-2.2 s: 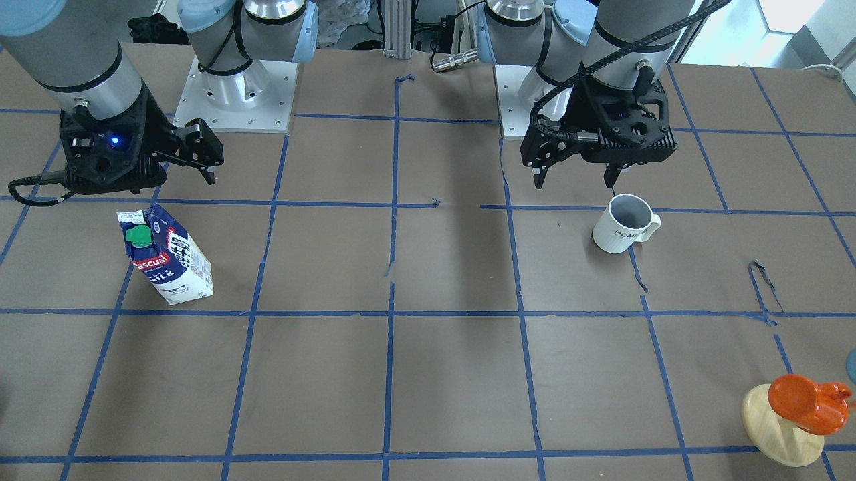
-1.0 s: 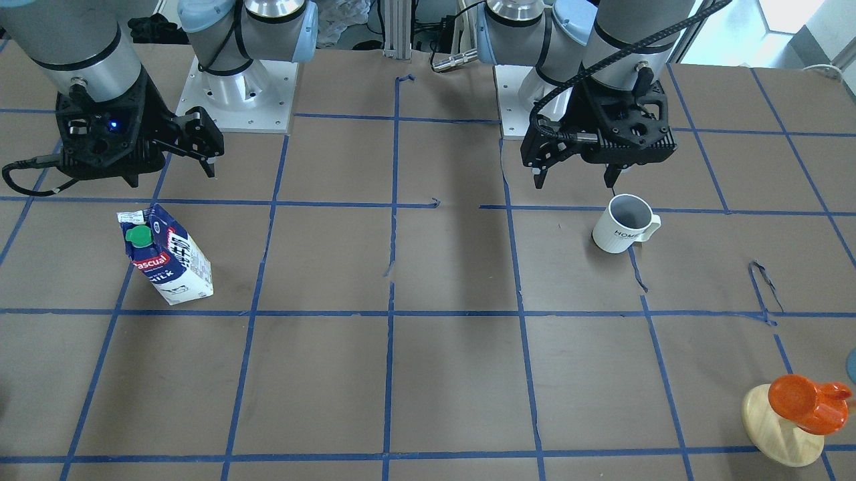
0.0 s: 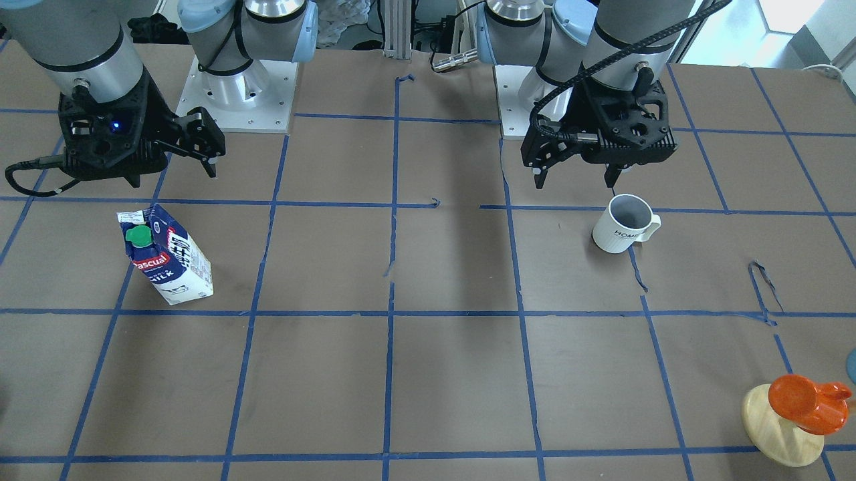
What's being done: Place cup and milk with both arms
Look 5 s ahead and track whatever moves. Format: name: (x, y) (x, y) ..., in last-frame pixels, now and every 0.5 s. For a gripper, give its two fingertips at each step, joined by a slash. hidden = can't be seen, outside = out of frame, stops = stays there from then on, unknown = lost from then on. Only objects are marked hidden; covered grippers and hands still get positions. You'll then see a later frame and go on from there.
white mug: (625, 224) (625, 224) (625, 224) (625, 224) (625, 224) (625, 224) (623, 226) (620, 230) (613, 234) (590, 243) (546, 251)
robot's left gripper: (604, 183)/(540, 184) (604, 183)/(541, 184) (607, 185)/(544, 186) (626, 198)/(566, 199) (639, 216)/(587, 207) (628, 217)/(583, 207) (620, 213)/(578, 207) (610, 216)/(586, 214) (607, 224)/(604, 224) (595, 234)/(592, 235) (525, 245)/(523, 246)
robot's right gripper: (213, 175)/(144, 185) (217, 174)/(149, 184) (215, 177)/(147, 188) (185, 194)/(115, 209) (174, 221)/(106, 235) (166, 232)/(102, 243) (181, 234)/(122, 246) (182, 238)/(126, 249) (180, 239)/(128, 249) (177, 241)/(132, 249) (167, 244)/(140, 249)

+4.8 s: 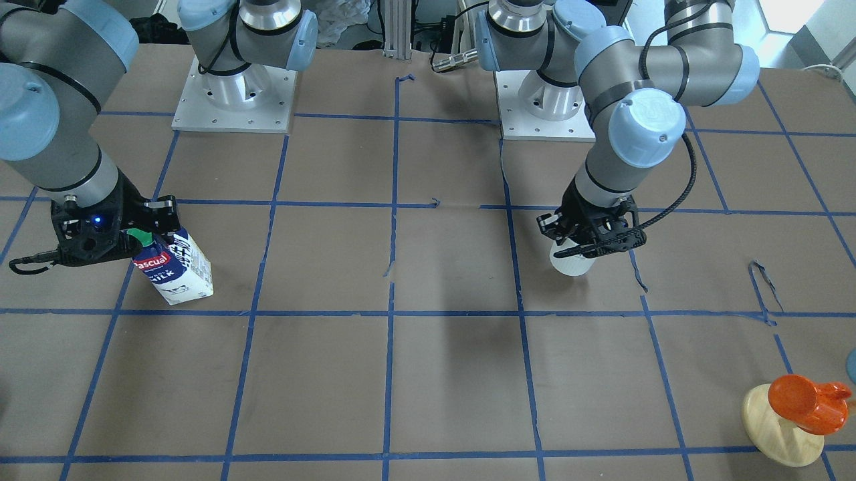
white mug: (578, 247) (513, 252) (453, 253) (398, 254) (395, 253) stops
blue and white milk carton: (167, 257) (164, 259) (160, 264) (161, 267) (206, 268) (251, 269) (291, 269) (312, 264) (334, 260) stops
robot's left gripper: (562, 239)/(560, 240) (473, 249)/(471, 250) (396, 247)/(394, 248) (371, 252)/(369, 253) (381, 250)/(358, 258) (447, 239)/(395, 256) (548, 210)/(490, 218) (583, 201)/(524, 204) (604, 203)/(541, 205) stops
robot's right gripper: (174, 241)/(133, 249) (164, 244)/(139, 249) (157, 247)/(132, 251) (160, 250)/(134, 252) (201, 252)/(175, 253) (251, 254)/(226, 254) (294, 251)/(270, 251) (320, 244)/(298, 244) (336, 243)/(314, 243) (339, 241)/(316, 242) (348, 241)/(306, 243)

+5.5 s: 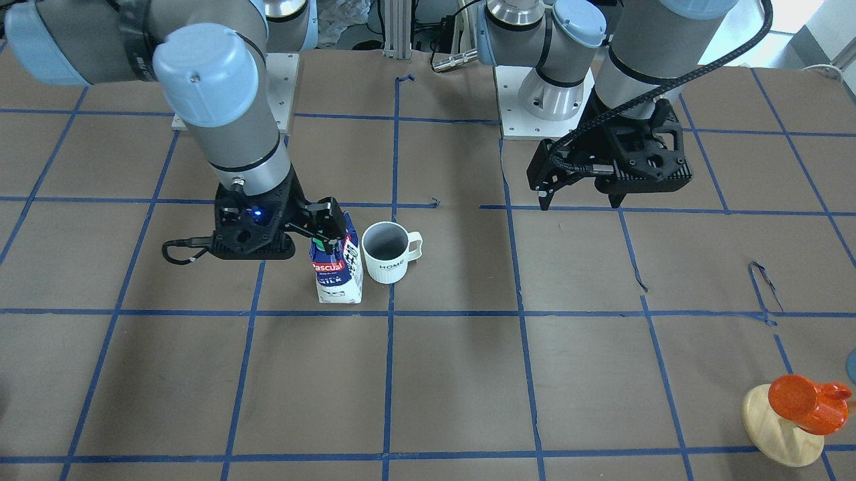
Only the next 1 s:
robot's right gripper: (328, 249)/(269, 250) (259, 244)/(195, 237) (248, 206)/(182, 203)

